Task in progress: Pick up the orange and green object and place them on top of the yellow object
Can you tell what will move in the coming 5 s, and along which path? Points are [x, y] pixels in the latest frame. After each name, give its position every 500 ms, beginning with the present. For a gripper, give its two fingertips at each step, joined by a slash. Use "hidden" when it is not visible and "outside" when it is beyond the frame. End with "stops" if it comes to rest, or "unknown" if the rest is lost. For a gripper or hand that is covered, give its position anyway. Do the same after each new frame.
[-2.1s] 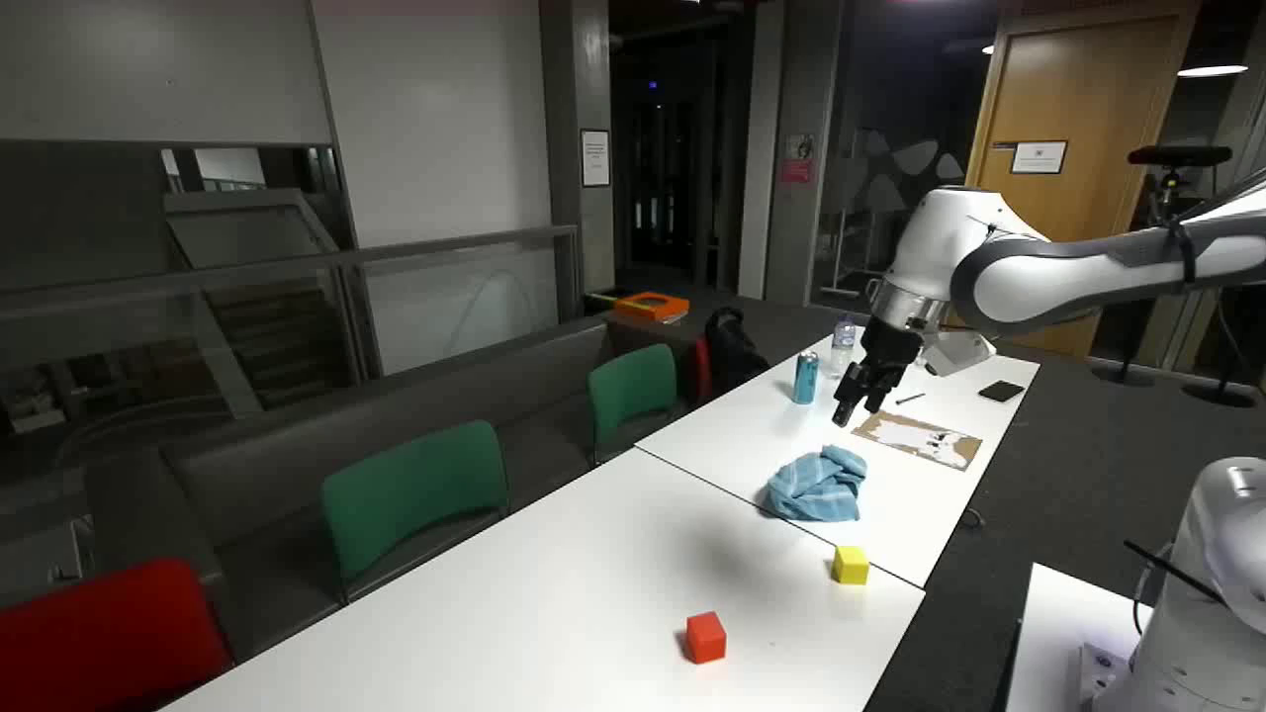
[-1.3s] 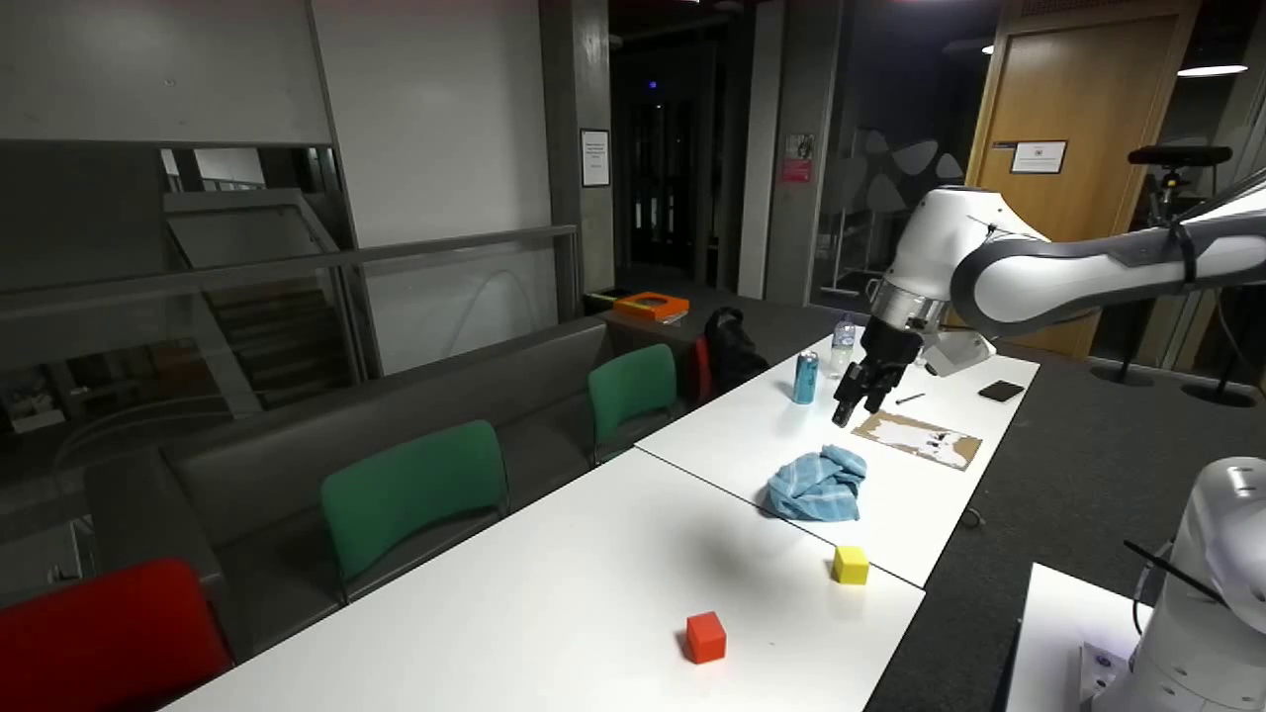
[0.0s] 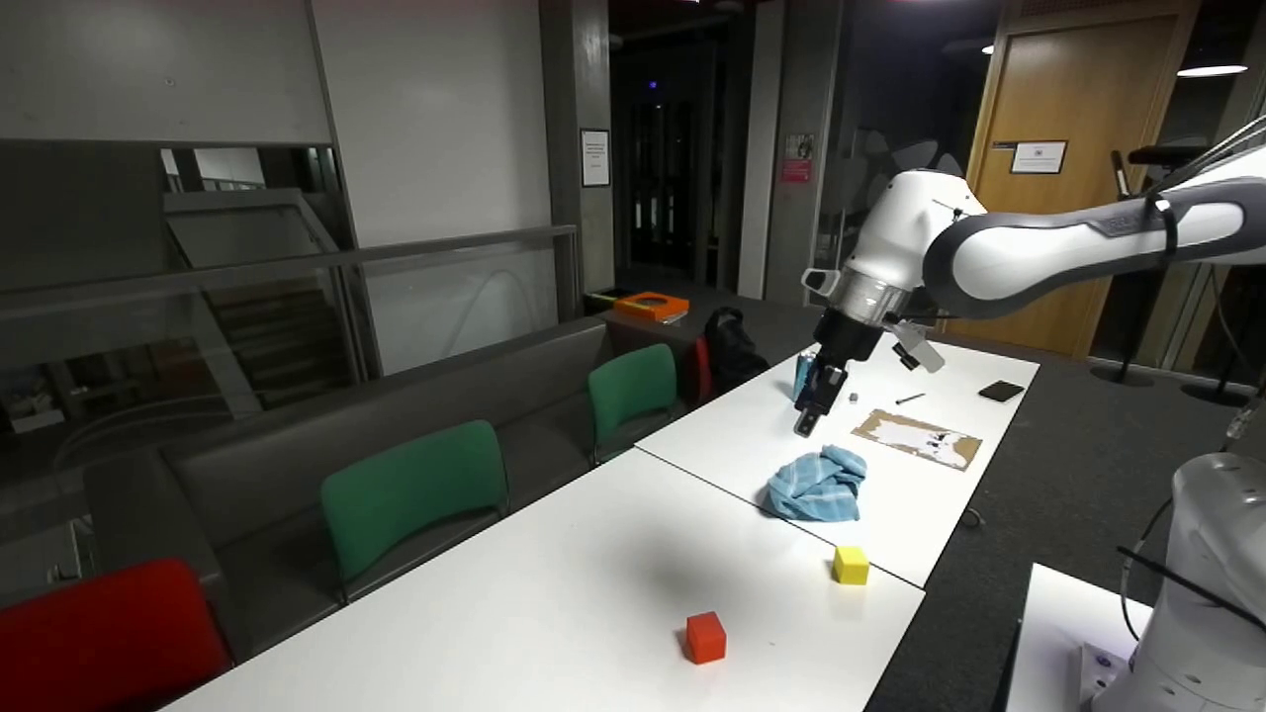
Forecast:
gripper: [799, 410]/[798, 432] [768, 459]/[786, 489] [731, 480]/[756, 506] [729, 490]/[752, 518] [734, 549]/[752, 577] [720, 571]/[743, 601] [717, 579]/[743, 609] [694, 579]/[713, 615] [695, 593]/[714, 635] [696, 604]/[716, 647] [698, 613]/[718, 655]

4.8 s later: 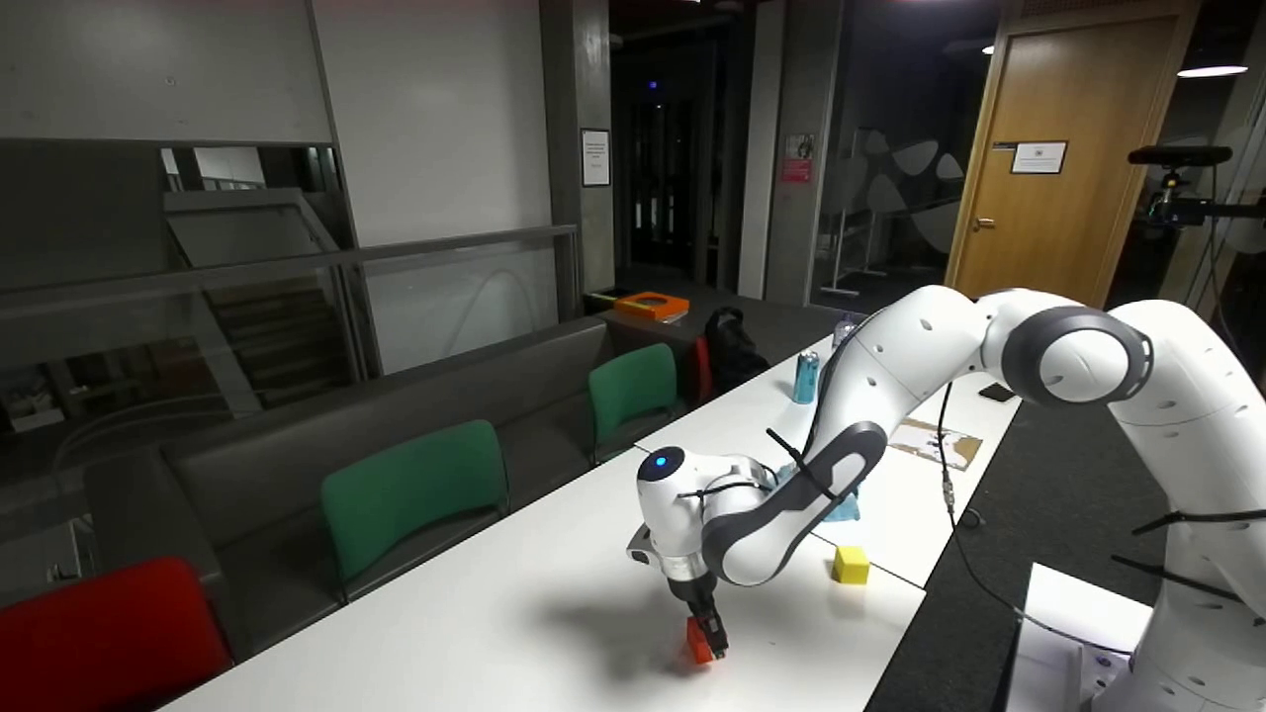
orange cube: [706, 639] [708, 640] [705, 643] [733, 635] [765, 627] [779, 627] [767, 615] [760, 572] [777, 556] [787, 609] [804, 623]
gripper: [696, 610]/[717, 653] [704, 624]/[717, 652] [701, 627]/[710, 654] [734, 621]/[735, 650] [774, 612]/[764, 638] [788, 617]/[773, 640] [775, 605]/[753, 622] [768, 575]/[742, 579] [785, 562]/[760, 555] [796, 616]/[769, 605] [813, 625]/[785, 613]

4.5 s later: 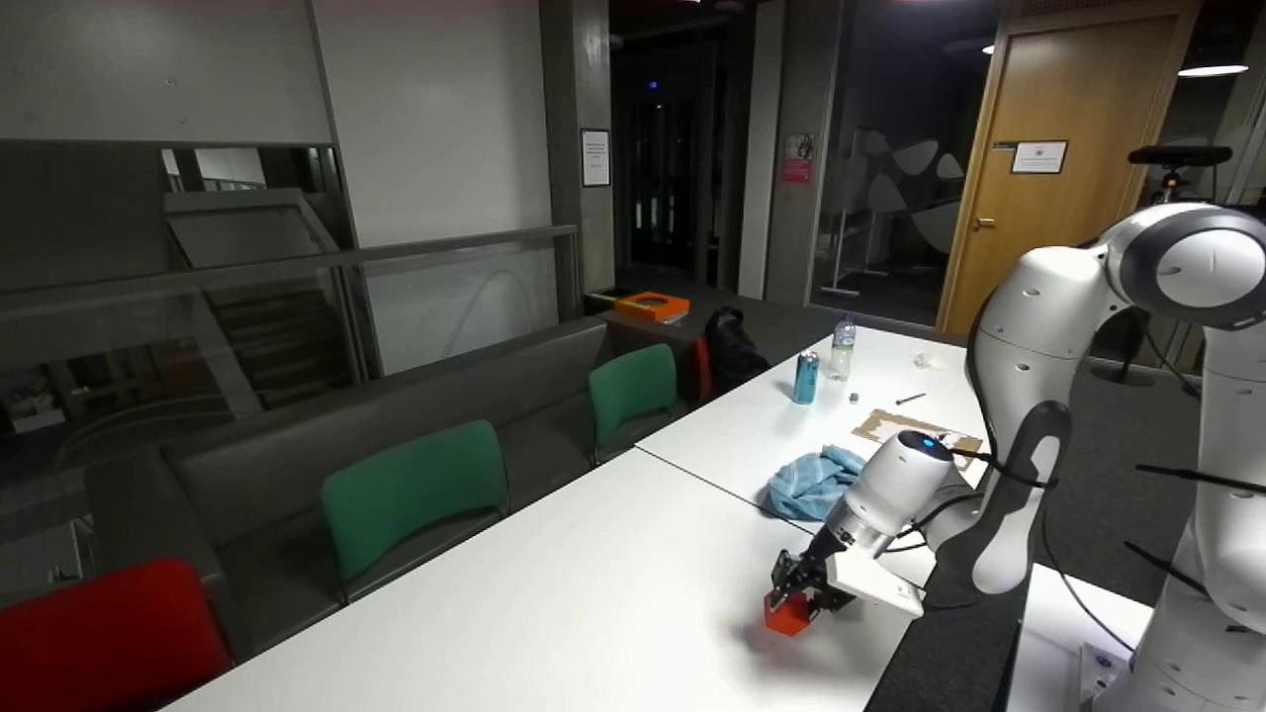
orange cube: [787, 613] [805, 624] [823, 634] [838, 637] [842, 608] [846, 579] [855, 554] [868, 540] [876, 538] [881, 535] [876, 527]
gripper: [797, 618]/[771, 608] [814, 626]/[787, 615] [844, 658]/[812, 652] [848, 642]/[816, 638] [845, 612]/[814, 607] [850, 581]/[819, 575] [868, 558]/[837, 551] [881, 542]/[851, 535] [891, 539]/[862, 534] stops

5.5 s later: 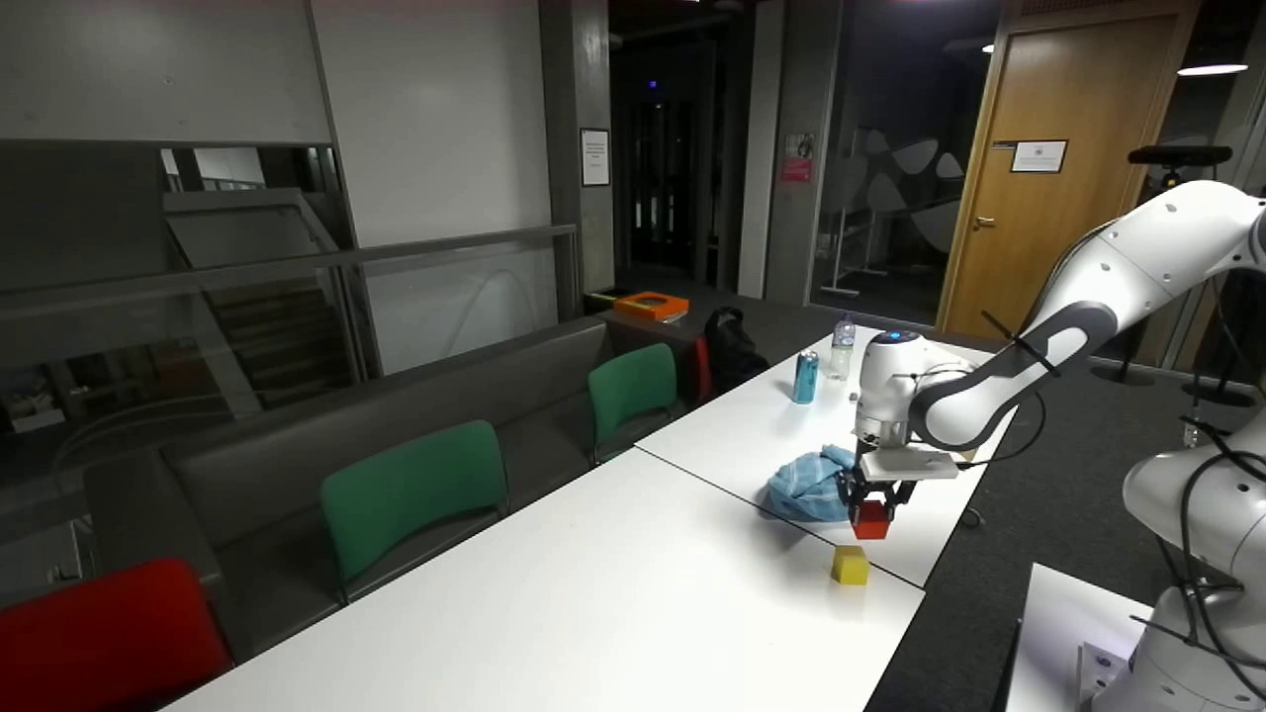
orange cube: [870, 520] [868, 516] [861, 518] [858, 526] [855, 537] [845, 543] [829, 533] stops
gripper: [883, 522]/[855, 522] [880, 517]/[854, 520] [872, 519]/[847, 523] [868, 525]/[842, 528] [869, 535]/[844, 539] [856, 546]/[831, 548] [839, 534]/[814, 535] [835, 532]/[810, 533] [831, 537]/[807, 537] stops

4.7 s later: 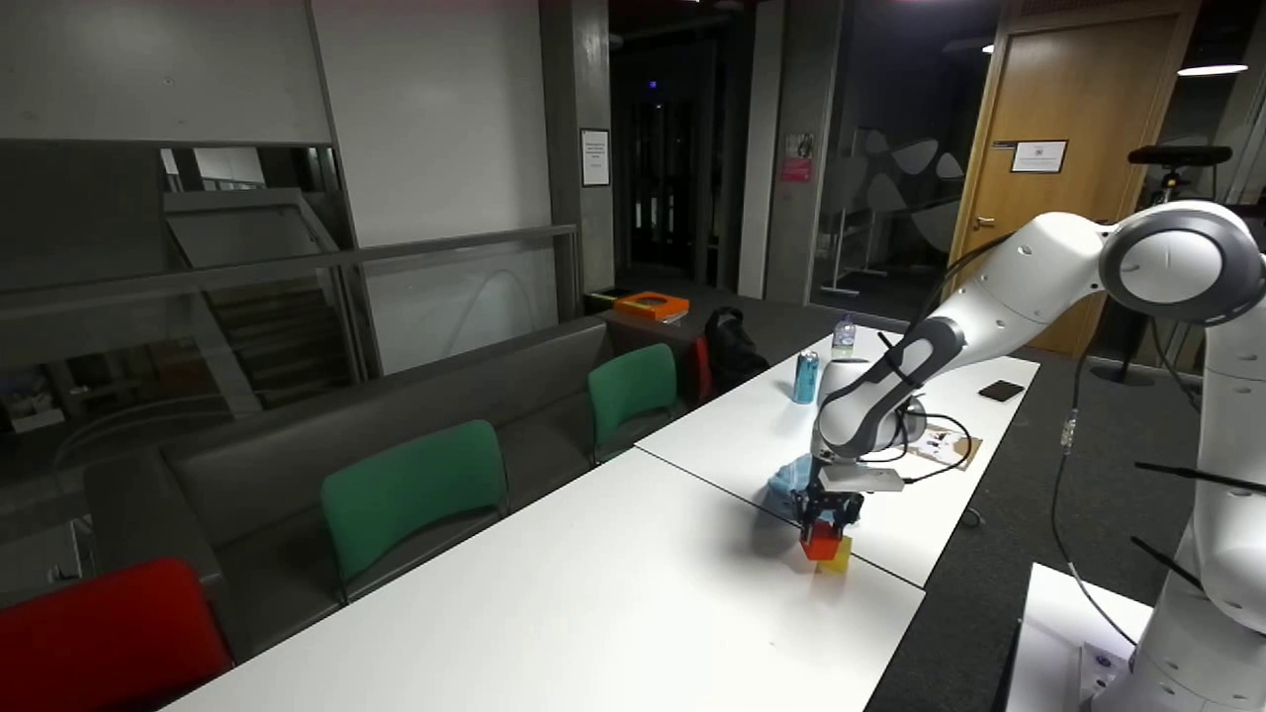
orange cube: [821, 540] [832, 542] [842, 541] [847, 529] [850, 522] [843, 518] [839, 514] [836, 522] stops
gripper: [832, 542]/[807, 543] [841, 547]/[816, 547] [855, 543]/[830, 544] [859, 530]/[834, 531] [863, 524]/[838, 524] [855, 520]/[830, 520] [850, 516]/[825, 516] [847, 525]/[823, 525] [844, 527]/[819, 527] [854, 525]/[813, 526] [856, 525]/[813, 526]

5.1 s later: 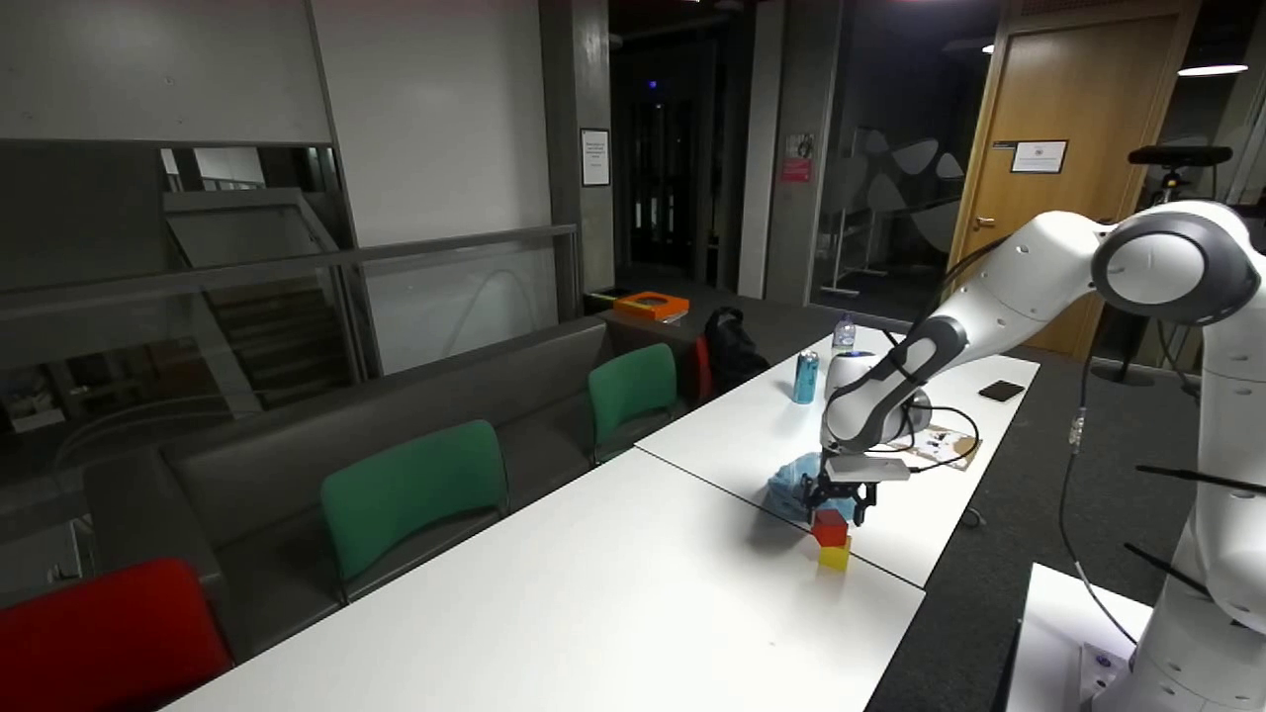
gripper: [855, 524]/[812, 525] [855, 514]/[812, 516] [851, 513]/[808, 523] [828, 566]/[792, 593] [818, 599]/[790, 634] [818, 601]/[790, 637] [801, 639]/[787, 689] [766, 692]/outside outside stops

